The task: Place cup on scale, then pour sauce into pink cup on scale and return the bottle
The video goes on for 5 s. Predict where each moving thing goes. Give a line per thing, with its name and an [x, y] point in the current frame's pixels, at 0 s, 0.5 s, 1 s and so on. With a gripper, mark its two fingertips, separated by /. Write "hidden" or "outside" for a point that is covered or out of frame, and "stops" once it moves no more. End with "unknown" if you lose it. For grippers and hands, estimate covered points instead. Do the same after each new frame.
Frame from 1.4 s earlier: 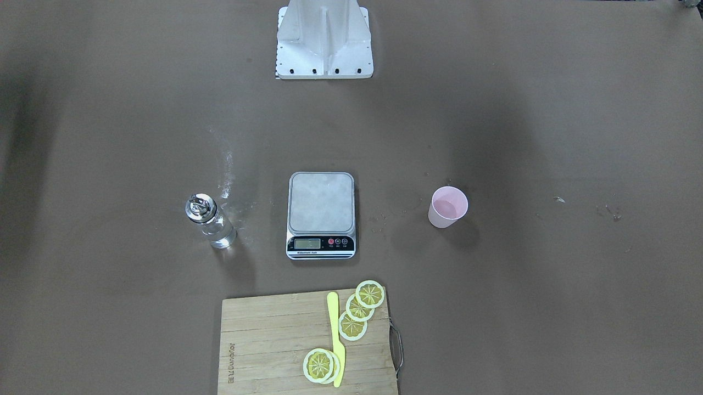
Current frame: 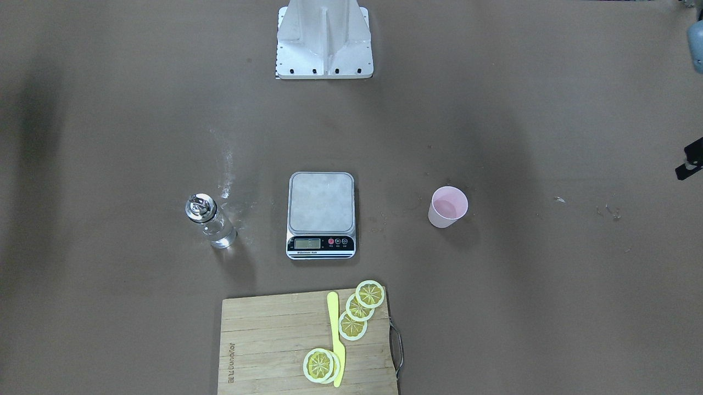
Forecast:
pink plastic cup: [447, 207] [447, 207] [447, 207] [447, 207] [447, 207] [447, 207] [447, 208] [446, 208] [446, 208] [429, 209] [411, 210]
robot's left gripper: outside/[679, 175] [612, 197]/[565, 188] [535, 205]/[491, 196] [500, 213]/[461, 201] [487, 216]/[452, 205] [483, 217]/[454, 208] [479, 216]/[456, 209] [472, 215]/[459, 211] [466, 214]/[461, 213] [457, 216]/[455, 215] [431, 213]/[430, 213]
robot's right gripper: outside outside outside outside outside outside outside [11, 146]/outside [29, 148]/outside [34, 152]/outside [46, 158]/outside

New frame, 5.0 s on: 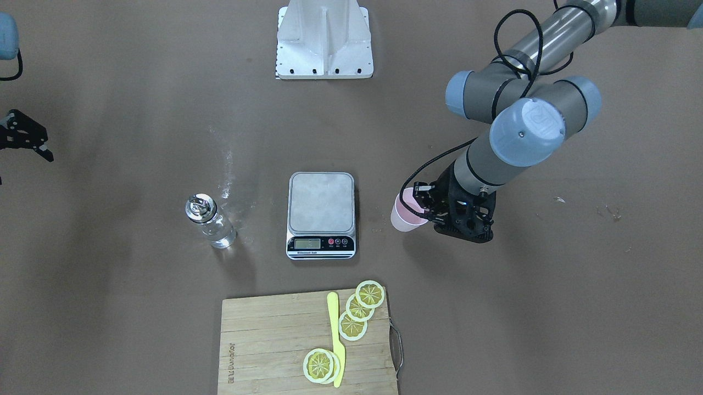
pink plastic cup: [410, 210] [379, 200] [349, 191] [322, 183] [321, 189] [321, 195] stops
robot's left gripper: [429, 212]/[428, 212] [396, 200]/[394, 200] [358, 186]/[356, 186] [342, 188]/[340, 188] [344, 198]/[342, 197] [342, 199]/[340, 199] [341, 198]/[338, 198] [350, 194]/[320, 188] [373, 184]/[331, 174] [423, 188]/[377, 179] [490, 192]/[442, 182]
robot's right gripper: [49, 159]/[0, 181] [73, 164]/[26, 189] [95, 173]/[46, 201] [131, 179]/[83, 207] [150, 179]/[103, 207] [157, 180]/[111, 207] [158, 180]/[113, 206] [159, 180]/[114, 207] [173, 183]/[129, 209] [191, 183]/[149, 208] [204, 187]/[165, 212]

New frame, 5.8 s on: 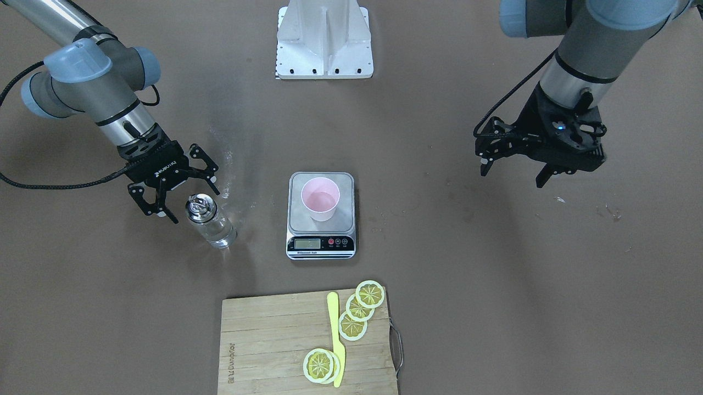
robot's right gripper: [216, 196]/[178, 221] [219, 198]/[180, 224] [221, 202]/[183, 228] [225, 204]/[187, 230] [225, 206]/[188, 231] [223, 212]/[194, 231] [226, 214]/[199, 232] [229, 215]/[202, 232] [233, 216]/[206, 233] [237, 221]/[209, 237] [239, 212]/[210, 226]

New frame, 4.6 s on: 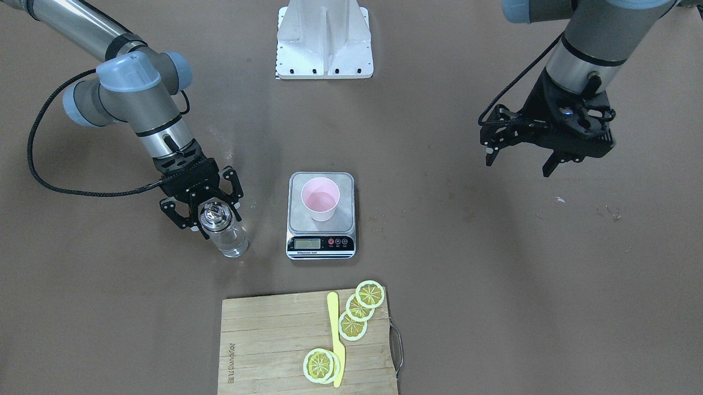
clear glass bottle with metal spout: [224, 230] [222, 216] [219, 206] [218, 204] [216, 202] [223, 196] [234, 191] [243, 189] stops
robot's left gripper: [542, 173]/[490, 162] [543, 173]/[491, 162] [550, 171]/[497, 161] [609, 172]/[556, 160] [671, 166]/[616, 154] outside/[656, 151] outside/[672, 147] outside/[674, 140] outside/[685, 138] outside/[697, 140] outside
robot's right gripper: [237, 222]/[210, 237] [238, 207]/[208, 222] [234, 198]/[203, 211] [229, 198]/[196, 210] [232, 196]/[199, 205] [238, 190]/[208, 199] [249, 183]/[221, 190] [258, 184]/[231, 190] stops

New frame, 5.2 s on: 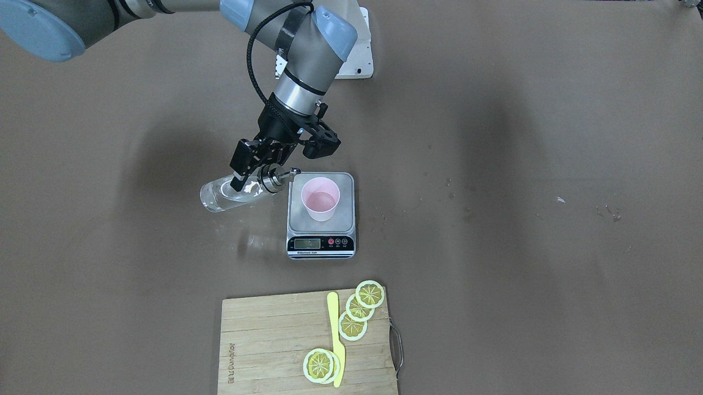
clear glass bottle with metal spout: [242, 190] [238, 190] [234, 188] [230, 185] [225, 182] [221, 175] [224, 174] [227, 174] [225, 172] [223, 171] [220, 169]
robot's right gripper: [256, 184]/[236, 189] [250, 184]/[231, 189] [253, 184]/[237, 189] [248, 182]/[233, 186] [237, 178]/[223, 181] [232, 172]/[219, 175] [239, 171]/[228, 173] [238, 171]/[228, 173] [236, 169]/[227, 172] [232, 167]/[224, 170] [228, 166]/[220, 169]

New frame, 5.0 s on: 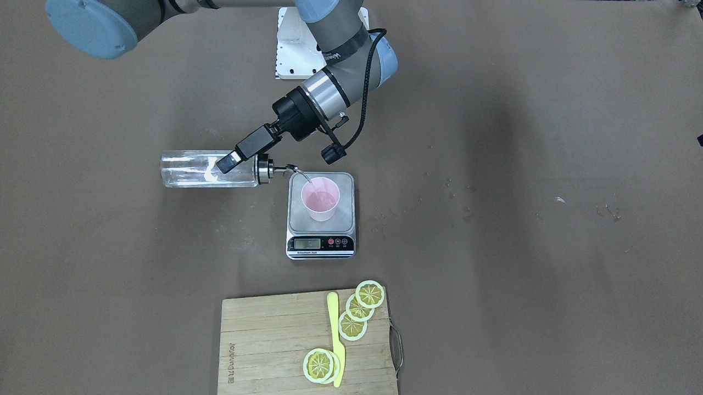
clear glass bottle with metal spout: [220, 169] [225, 175] [227, 184] [216, 209] [192, 234] [154, 244] [115, 254] [101, 261] [99, 265] [98, 270] [97, 276]
robot's left gripper: outside/[702, 143] outside/[702, 143] outside outside outside outside outside outside outside stops
robot's right gripper: [227, 166]/[220, 169] [227, 167]/[219, 169] [240, 181]/[228, 182] [229, 203]/[209, 206] [215, 230]/[186, 237] [184, 250]/[145, 262] [135, 257]/[91, 270] [118, 252]/[75, 265] [118, 253]/[77, 266] [115, 268]/[76, 281] [115, 271]/[77, 284]

